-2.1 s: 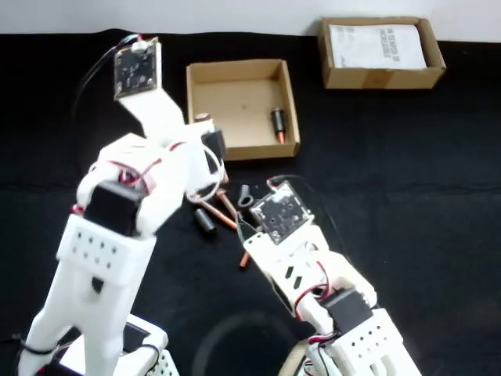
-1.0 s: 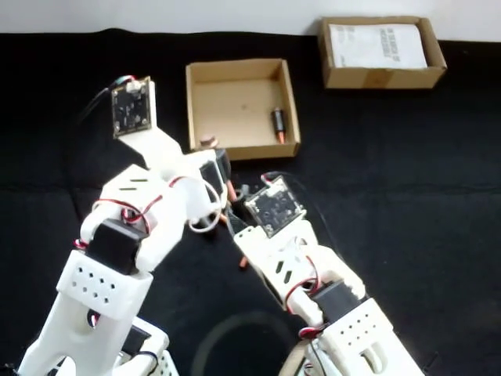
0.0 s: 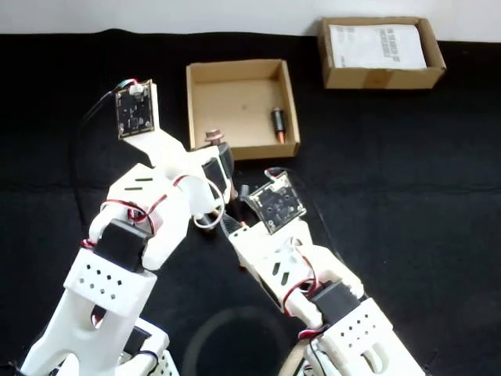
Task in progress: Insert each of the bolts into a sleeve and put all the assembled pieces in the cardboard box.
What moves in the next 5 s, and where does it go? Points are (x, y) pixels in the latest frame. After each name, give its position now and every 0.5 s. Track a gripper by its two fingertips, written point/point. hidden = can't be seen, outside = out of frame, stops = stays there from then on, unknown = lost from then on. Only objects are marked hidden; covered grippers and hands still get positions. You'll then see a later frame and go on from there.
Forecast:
copper bolt: (224, 166) (221, 166) (220, 170) (230, 182) (246, 185) (276, 172) (318, 152) (292, 109) (273, 109) (269, 116) (267, 123)
black sleeve: (234, 205) (233, 204) (233, 202) (236, 198) (246, 185) (275, 167) (317, 145) (290, 101) (271, 101) (267, 110) (265, 117)
left gripper: (215, 150)/(225, 146) (212, 152)/(221, 148) (211, 156)/(220, 152) (220, 167)/(239, 163) (226, 169)/(284, 170) (231, 174)/(304, 184) (210, 175)/(279, 178) (150, 217)/(172, 215) (135, 232)/(145, 229) (135, 235)/(145, 233) (137, 237)/(145, 234)
right gripper: (222, 213)/(242, 198) (222, 212)/(241, 196) (223, 209)/(241, 194) (228, 202)/(245, 188) (239, 189)/(256, 179) (265, 166)/(285, 161) (305, 140)/(326, 139) (281, 104)/(299, 101) (264, 106)/(279, 102) (259, 110)/(275, 107) (257, 113)/(275, 110)

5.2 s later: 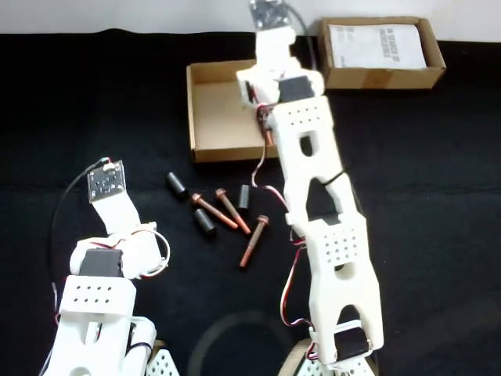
right gripper: (256, 114)/(275, 111) (286, 75)/(309, 73) (310, 81)/(334, 82) (305, 161)/(325, 168) (278, 197)/(295, 203) (245, 208)/(262, 214) (244, 213)/(261, 219) (243, 219)/(261, 225) (242, 214)/(259, 219) (240, 199)/(258, 204) (236, 199)/(254, 202)

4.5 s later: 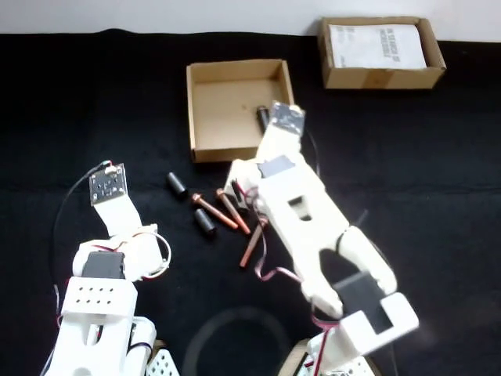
left gripper: (138, 240)/(146, 237) (138, 240)/(146, 238) (138, 240)/(146, 238) (138, 240)/(146, 238) (147, 226)/(157, 225) (190, 219)/(205, 221) (240, 222)/(259, 229) (246, 225)/(265, 233) (248, 229)/(265, 236) (251, 230)/(264, 235) (254, 230)/(262, 234)
right gripper: (240, 199)/(258, 204) (236, 199)/(254, 202) (233, 198)/(250, 200) (239, 197)/(251, 199) (256, 167)/(268, 169) (321, 114)/(334, 118) (382, 110)/(396, 117) (398, 125)/(412, 132) (396, 125)/(410, 132) (387, 124)/(401, 131) (379, 123)/(393, 129)

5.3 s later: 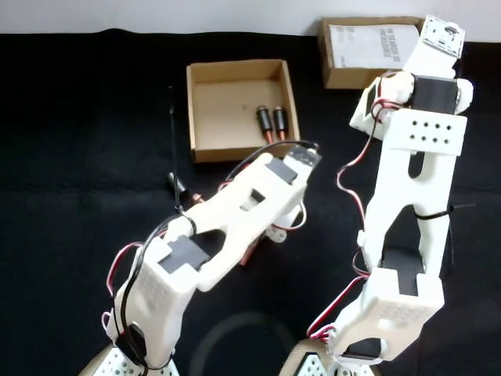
copper bolt: (254, 240) (249, 201) (212, 157) (180, 137) (168, 140) (173, 163) (197, 175) (201, 182) (208, 190) (214, 200) (219, 208)
black sleeve: hidden hidden (297, 103) (271, 144) (235, 203) (223, 221) (217, 223) (215, 224) (215, 223) (217, 218) (220, 212)
left gripper: (254, 229)/(263, 233) (249, 188)/(258, 192) (208, 146)/(217, 147) (173, 126)/(184, 123) (157, 128)/(170, 124) (160, 151)/(173, 148) (186, 162)/(198, 160) (190, 168)/(203, 167) (199, 175)/(211, 176) (205, 186)/(217, 187) (209, 190)/(237, 197)
right gripper: (372, 120)/(386, 126) (352, 110)/(368, 113) (310, 107)/(329, 105) (259, 152)/(282, 145) (223, 211)/(244, 201) (213, 229)/(233, 218) (206, 229)/(227, 220) (205, 233)/(225, 220) (205, 232)/(224, 218) (207, 227)/(225, 215) (212, 220)/(229, 207)

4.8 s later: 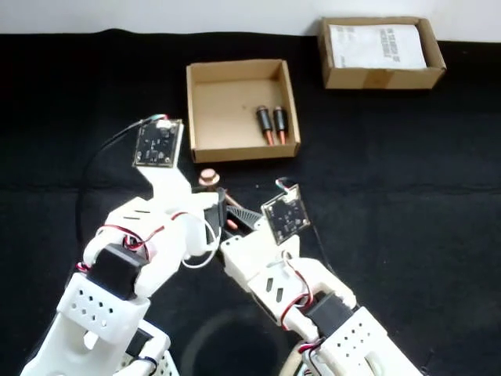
copper bolt: (214, 203) (227, 216) hidden hidden hidden hidden (243, 126) stops
black sleeve: (217, 213) (225, 210) hidden hidden hidden hidden (240, 121) stops
left gripper: (206, 189)/(218, 190) (214, 193)/(266, 206) (189, 211)/(227, 219) (164, 229)/(187, 231) (139, 247)/(148, 244) (139, 248)/(148, 244) (116, 256)/(124, 252) (96, 265)/(103, 260) stops
right gripper: (208, 222)/(226, 208) (218, 217)/(234, 205) (227, 183)/(242, 174) (235, 149)/(250, 143) (244, 114)/(258, 111) (233, 120)/(250, 115) (198, 143)/(217, 134) (170, 177)/(187, 166) (169, 190)/(185, 179) (172, 189)/(185, 180) (167, 189)/(178, 181)

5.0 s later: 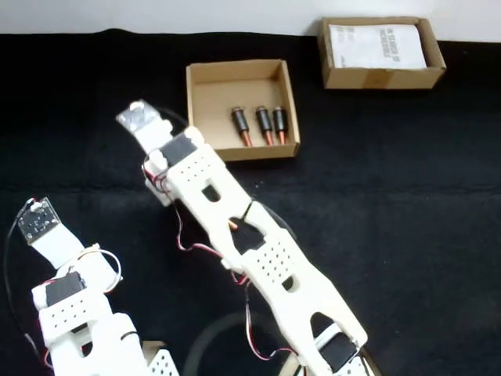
copper bolt: hidden (239, 208) (239, 208) (239, 207) (240, 206) (246, 201) (233, 189) (205, 187) (176, 186) (167, 178) (173, 165)
black sleeve: hidden hidden hidden hidden hidden hidden hidden hidden (365, 30) (350, 80) (325, 163)
left gripper: (95, 266)/(103, 261) (114, 237)/(123, 231) (176, 197)/(189, 188) (212, 190)/(226, 179) (230, 203)/(244, 193) (237, 198)/(244, 192) (225, 184)/(233, 178) (195, 182)/(203, 176) (166, 181)/(174, 175) (157, 172)/(166, 166) (163, 158)/(171, 153)
right gripper: (167, 189)/(178, 181) (199, 150)/(211, 143) (252, 117)/(266, 114) (277, 104)/(291, 102) (284, 103)/(298, 101) (284, 103)/(298, 101) (292, 95)/(307, 93) (314, 67)/(339, 65) (336, 39)/(370, 37) (332, 80)/(366, 78) (310, 166)/(337, 166)

